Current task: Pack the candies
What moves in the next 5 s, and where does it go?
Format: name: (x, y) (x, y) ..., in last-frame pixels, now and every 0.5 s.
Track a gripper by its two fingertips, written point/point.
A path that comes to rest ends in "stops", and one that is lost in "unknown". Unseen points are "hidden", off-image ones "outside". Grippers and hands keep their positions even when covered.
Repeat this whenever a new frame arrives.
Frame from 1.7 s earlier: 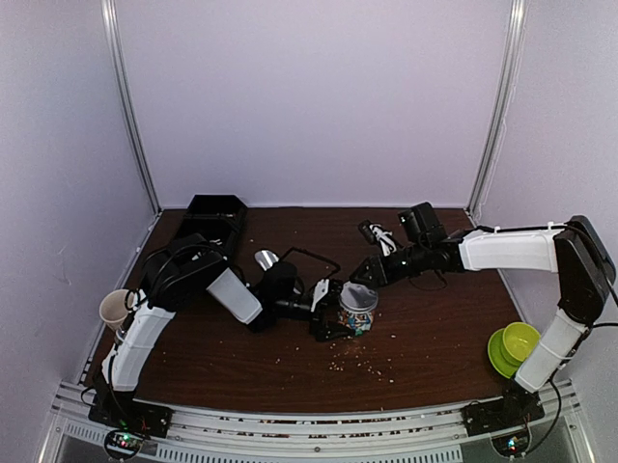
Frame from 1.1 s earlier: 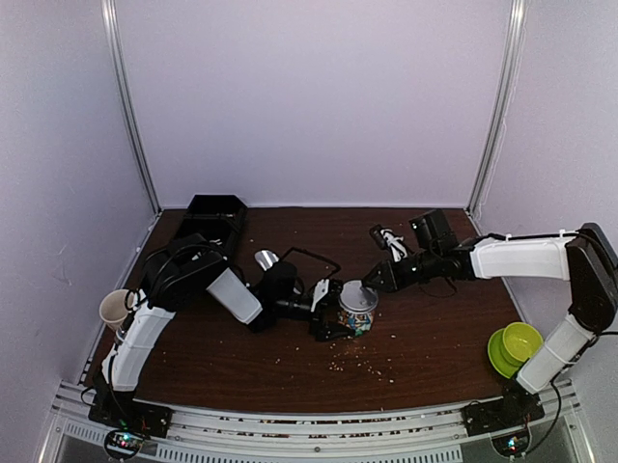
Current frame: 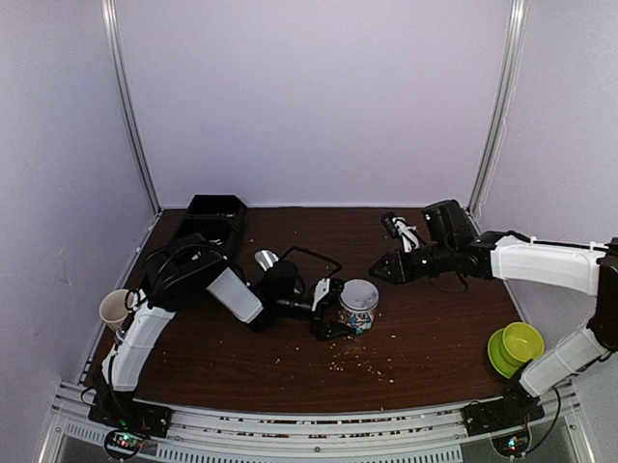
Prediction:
robot's right gripper: (369, 272)/(376, 271) (352, 273)/(358, 271) (354, 281)/(359, 279) (364, 283)/(366, 283) (376, 303)/(378, 302) (373, 280)/(378, 279) (353, 265)/(360, 264) (353, 275)/(359, 274) (357, 280)/(360, 280) (370, 287)/(371, 286) (377, 311)/(379, 310)

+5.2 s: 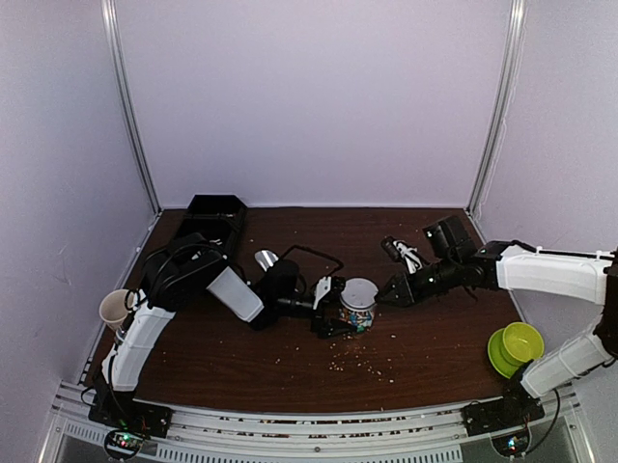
robot's right gripper: (375, 300)/(379, 299) (353, 264)/(359, 263) (353, 276)/(359, 275) (357, 279)/(360, 278) (373, 289)/(374, 289) (378, 306)/(381, 306) (364, 266)/(369, 265) (351, 269)/(357, 269) (354, 278)/(358, 278) (364, 280)/(366, 280) (376, 291)/(377, 291)

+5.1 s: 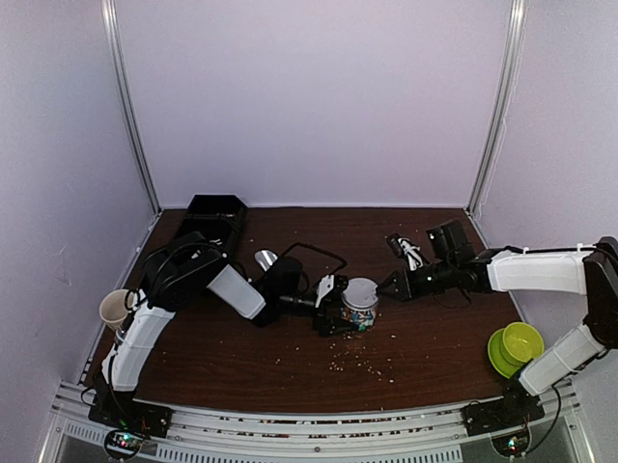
robot's right gripper: (376, 292)/(378, 292) (377, 281)/(397, 265) (370, 287)/(379, 256) (363, 298)/(362, 265) (357, 302)/(357, 269) (356, 304)/(358, 272) (357, 307)/(359, 276) (356, 307)/(359, 279) (353, 305)/(361, 279) (350, 302)/(364, 278) (347, 299)/(366, 278)

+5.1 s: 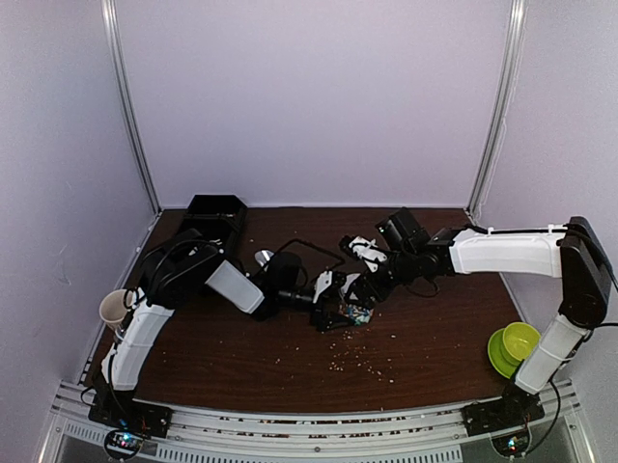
clear jar of colorful candies: (357, 301) (357, 299) (360, 296) (373, 286) (378, 271) (362, 258) (346, 244) (337, 236) stops
round silver jar lid: (358, 287) (358, 285) (361, 281) (375, 271) (380, 256) (364, 243) (347, 230) (338, 222) stops
robot's left gripper: (354, 297)/(354, 324) (352, 296)/(353, 322) (352, 294)/(354, 320) (345, 288)/(352, 318) (345, 288)/(352, 318) (346, 288)/(352, 319) (347, 288)/(353, 319) (347, 288)/(353, 320) (346, 290)/(353, 321) (341, 271)/(356, 302) (267, 186)/(298, 199)
robot's right gripper: (346, 298)/(366, 278) (345, 295)/(368, 276) (345, 292)/(370, 275) (359, 279)/(387, 268) (369, 246)/(397, 239) (336, 224)/(362, 217) (325, 222)/(349, 214) (323, 227)/(350, 218) (331, 216)/(359, 206) (380, 207)/(413, 197) (430, 222)/(465, 217)

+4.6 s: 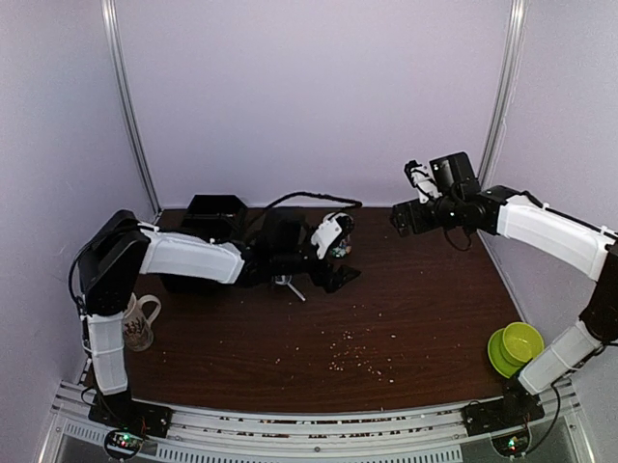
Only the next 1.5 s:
robot's left gripper: (338, 245)/(358, 274) (226, 187)/(260, 194) (149, 221)/(188, 226) (116, 250)/(155, 253)
robot's right gripper: (392, 218)/(425, 209) (440, 232)/(476, 226) (460, 248)/(496, 243) (462, 258)/(497, 255)

